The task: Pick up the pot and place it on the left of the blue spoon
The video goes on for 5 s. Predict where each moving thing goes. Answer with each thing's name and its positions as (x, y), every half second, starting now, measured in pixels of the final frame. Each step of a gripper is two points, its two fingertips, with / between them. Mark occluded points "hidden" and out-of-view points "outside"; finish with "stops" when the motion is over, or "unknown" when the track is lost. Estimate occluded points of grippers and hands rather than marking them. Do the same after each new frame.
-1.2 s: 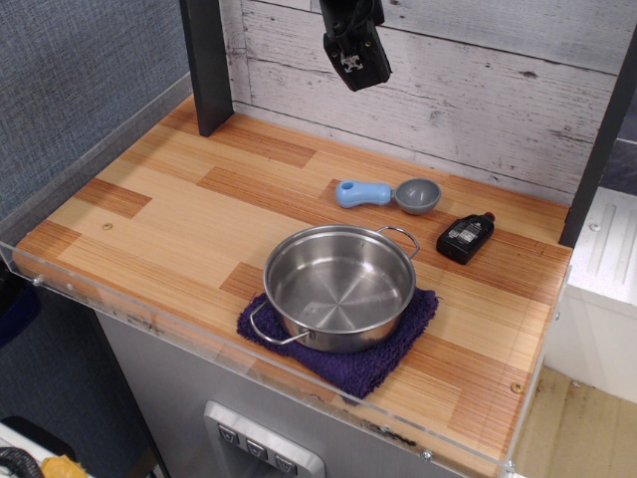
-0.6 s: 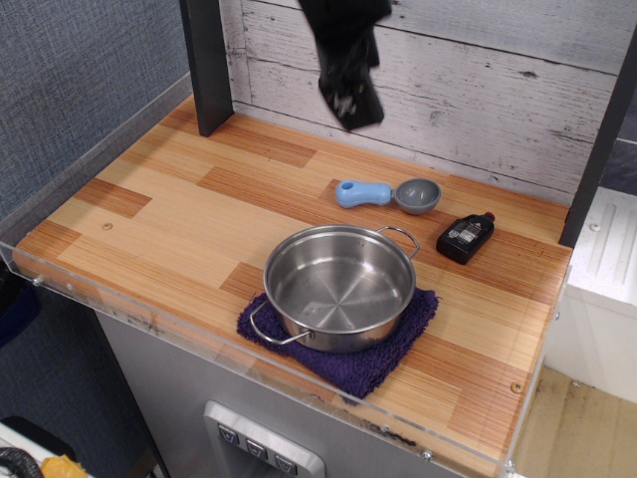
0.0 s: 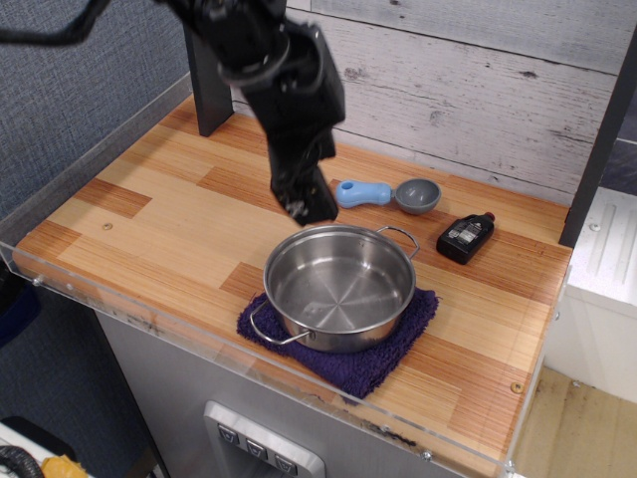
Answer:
steel pot with two handles: (338, 288) (338, 288) (338, 288) (335, 300) (330, 317) (327, 300) (325, 264) (283, 202) (244, 149) (230, 148) (241, 166)
black robot gripper: (317, 219)/(300, 184) (307, 261)/(280, 220) (304, 297)/(270, 244) (311, 295)/(278, 261) (316, 293)/(290, 278) (318, 268)/(294, 256) (317, 223)/(295, 215) (273, 154)/(252, 151) (235, 102)/(214, 104) (218, 105)/(197, 109) (228, 135)/(200, 128)

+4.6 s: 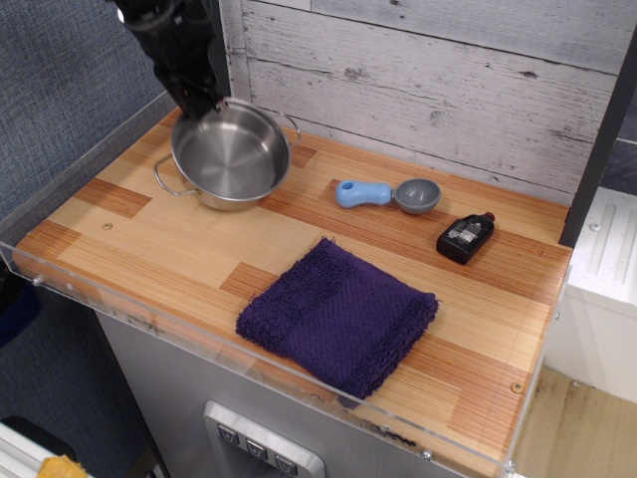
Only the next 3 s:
steel pot with two handles: (230, 153) (244, 170) (253, 179) stops
black robot gripper: (217, 111)/(196, 116) (231, 141)/(201, 132) (239, 152)/(202, 131) (241, 132)/(196, 104) (239, 105)/(190, 74) (236, 76)/(184, 44) (234, 59)/(180, 26)

